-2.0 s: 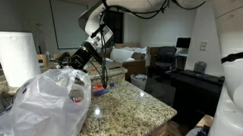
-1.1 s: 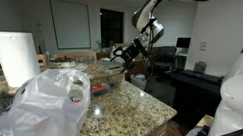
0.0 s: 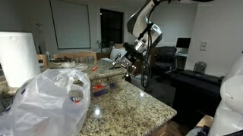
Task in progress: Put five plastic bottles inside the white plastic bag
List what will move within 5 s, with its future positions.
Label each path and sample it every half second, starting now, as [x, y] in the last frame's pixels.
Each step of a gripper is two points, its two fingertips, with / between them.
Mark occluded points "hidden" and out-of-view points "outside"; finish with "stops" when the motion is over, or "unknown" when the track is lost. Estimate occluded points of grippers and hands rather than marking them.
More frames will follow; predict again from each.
clear plastic bottle with blue cap: [102, 89] [102, 89] [102, 89] [102, 89] [102, 89] [102, 89] [101, 89] [102, 90] [101, 87] [99, 81] [92, 82]
gripper: [122, 78]/[112, 69] [117, 78]/[107, 69] [117, 79]/[107, 71] [119, 84]/[110, 77] [116, 88]/[108, 81] [117, 90]/[110, 84] [114, 90]/[109, 86] [113, 90]/[110, 87] [112, 87]/[110, 84] [110, 80]/[107, 77] [104, 81]/[100, 78]

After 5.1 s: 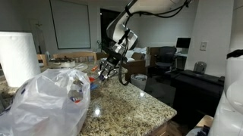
clear plastic bottle with blue cap: [90, 83] [75, 88] [65, 88] [58, 98] [46, 104] [45, 106] [44, 119] [45, 126] stops
gripper: [102, 81]/[98, 79] [86, 85]/[81, 82] [78, 82]/[74, 79] [73, 88]/[68, 85] [62, 83]/[55, 80] [60, 84]/[54, 81] [58, 96]/[51, 94] [60, 99]/[45, 94] [75, 88]/[57, 80] [101, 64]/[86, 57] [125, 67]/[110, 66]

